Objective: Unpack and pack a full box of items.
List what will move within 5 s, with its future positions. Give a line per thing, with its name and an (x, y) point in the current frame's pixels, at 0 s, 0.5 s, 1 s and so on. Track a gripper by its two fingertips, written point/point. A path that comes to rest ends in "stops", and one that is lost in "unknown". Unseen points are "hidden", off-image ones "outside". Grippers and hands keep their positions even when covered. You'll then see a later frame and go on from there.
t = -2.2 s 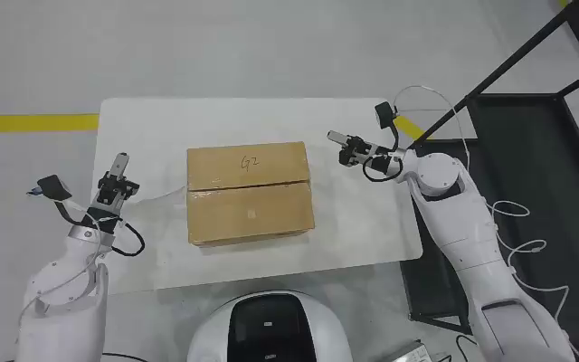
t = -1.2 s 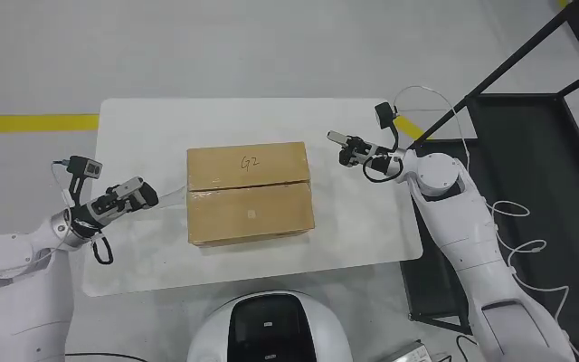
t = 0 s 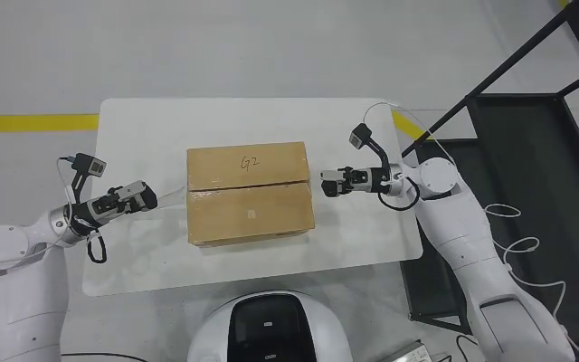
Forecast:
robot's left gripper: (159, 192)/(141, 184) (159, 192)/(141, 185) (159, 192)/(141, 185) (159, 192)/(141, 185) (159, 192)/(141, 185) (159, 192)/(141, 185) (159, 192)/(141, 185) (159, 192)/(141, 185) (159, 192)/(142, 184) (187, 206)/(169, 195) (204, 205)/(187, 195)
robot's right gripper: (323, 174)/(321, 185) (317, 183)/(317, 190) (312, 185)/(311, 190) (306, 186)/(301, 194) (310, 188)/(299, 199) (304, 237)/(294, 241) (299, 270)/(299, 260) (293, 267)/(297, 256) (300, 258)/(299, 249) (341, 199)/(318, 210) (343, 180)/(317, 194)

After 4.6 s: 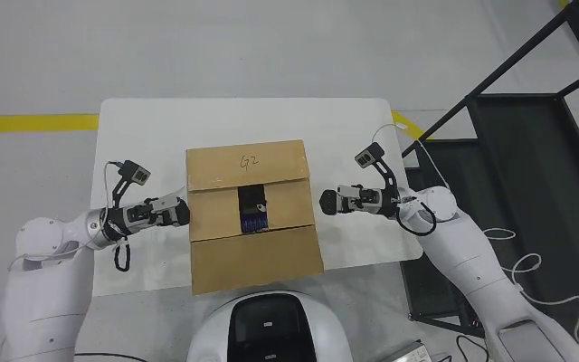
robot's left gripper: (193, 209)/(176, 199) (204, 203)/(188, 190) (203, 199)/(187, 179) (198, 165)/(166, 142) (201, 129)/(169, 99) (202, 129)/(176, 101) (198, 118)/(172, 85) (195, 126)/(190, 92) (181, 131)/(182, 99) (156, 123)/(130, 90) (154, 165)/(117, 131)
robot's right gripper: (342, 189)/(318, 201) (343, 180)/(317, 194) (343, 180)/(317, 194) (343, 180)/(317, 194) (343, 180)/(317, 194) (343, 180)/(317, 194) (343, 180)/(317, 194) (343, 180)/(317, 194) (343, 180)/(317, 194) (300, 176)/(297, 183) (253, 203)/(269, 209)

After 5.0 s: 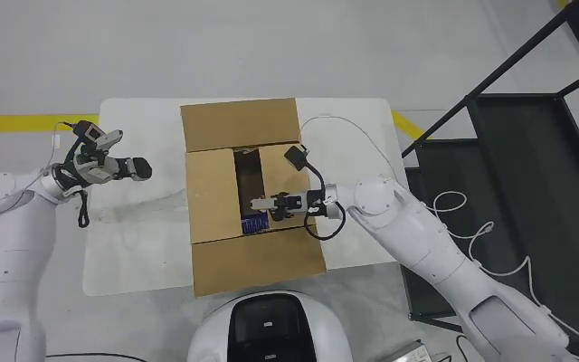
brown cardboard box: (251, 195) (251, 195) (251, 195) (260, 196) (273, 196) stops
robot's left gripper: (154, 165)/(117, 131) (156, 184)/(126, 155) (179, 167)/(159, 142) (202, 174)/(188, 150) (208, 163)/(195, 139) (174, 150)/(154, 126) (159, 133)/(130, 108) (131, 124)/(89, 97) (117, 124)/(69, 96) (139, 129)/(90, 101) (171, 160)/(142, 134)
robot's right gripper: (253, 203)/(269, 209) (251, 203)/(268, 209) (261, 207)/(267, 218) (267, 201)/(273, 210) (265, 202)/(280, 208) (241, 214)/(265, 217) (213, 209)/(235, 209) (162, 223)/(192, 217) (162, 227)/(193, 218) (164, 222)/(195, 215) (167, 218)/(198, 211)

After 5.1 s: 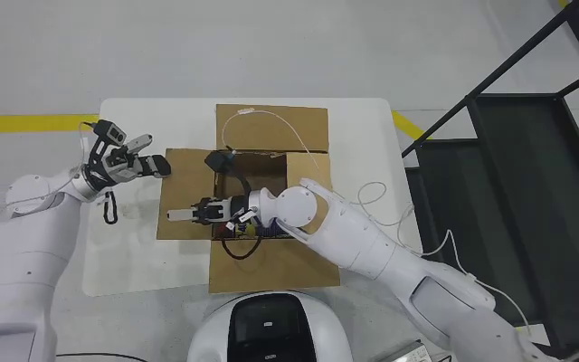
robot's left gripper: (172, 162)/(147, 136) (188, 180)/(179, 156) (206, 187)/(203, 168) (201, 161)/(183, 138) (209, 158)/(192, 138) (202, 156)/(187, 136) (232, 141)/(230, 118) (258, 147)/(265, 123) (259, 149)/(267, 127) (273, 168)/(289, 149) (284, 147)/(286, 127)
robot's right gripper: (169, 215)/(199, 209) (226, 175)/(244, 181) (276, 163)/(292, 178) (332, 159)/(344, 183) (323, 158)/(331, 183) (313, 136)/(317, 161) (332, 144)/(337, 166) (330, 155)/(334, 174) (328, 158)/(330, 177) (313, 173)/(314, 189) (294, 202)/(296, 218)

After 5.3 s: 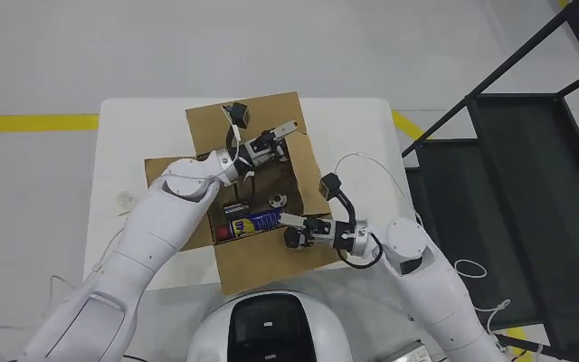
brown cardboard box: (264, 191) (262, 187) (262, 187) (262, 187) (259, 190) (253, 191) (247, 193) (247, 193) (247, 193) (247, 193) (253, 185)
robot's left gripper: (293, 145)/(294, 124) (286, 145)/(285, 129) (230, 144)/(228, 132) (166, 143)/(155, 125) (129, 148)/(115, 125) (116, 153)/(99, 129) (108, 167)/(69, 153) (126, 207)/(67, 204) (169, 242)/(141, 230) (183, 260)/(176, 247) (187, 241)/(184, 227)
robot's right gripper: (282, 216)/(283, 234) (310, 179)/(309, 197) (334, 151)/(342, 167) (329, 155)/(346, 172) (312, 180)/(329, 195) (300, 186)/(315, 203) (300, 172)/(308, 181) (278, 185)/(282, 194) (265, 189)/(273, 199) (268, 188)/(276, 201) (271, 184)/(279, 198)

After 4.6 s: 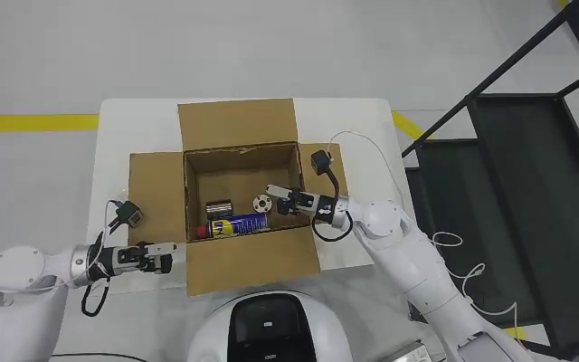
brown cardboard box: (247, 193) (254, 183) (259, 180) stops
robot's left gripper: (177, 259)/(173, 247) (191, 236)/(187, 222) (182, 223)/(157, 207) (142, 170)/(96, 148) (141, 169)/(98, 146) (141, 168)/(98, 146) (129, 156)/(95, 134) stops
robot's right gripper: (269, 188)/(277, 201) (273, 182)/(281, 196) (272, 179)/(283, 190) (244, 177)/(272, 179) (237, 180)/(271, 180) (237, 180)/(271, 180) (237, 180)/(271, 180) (237, 180)/(271, 180) (237, 180)/(271, 180) (234, 186)/(265, 179) (235, 209)/(258, 171)

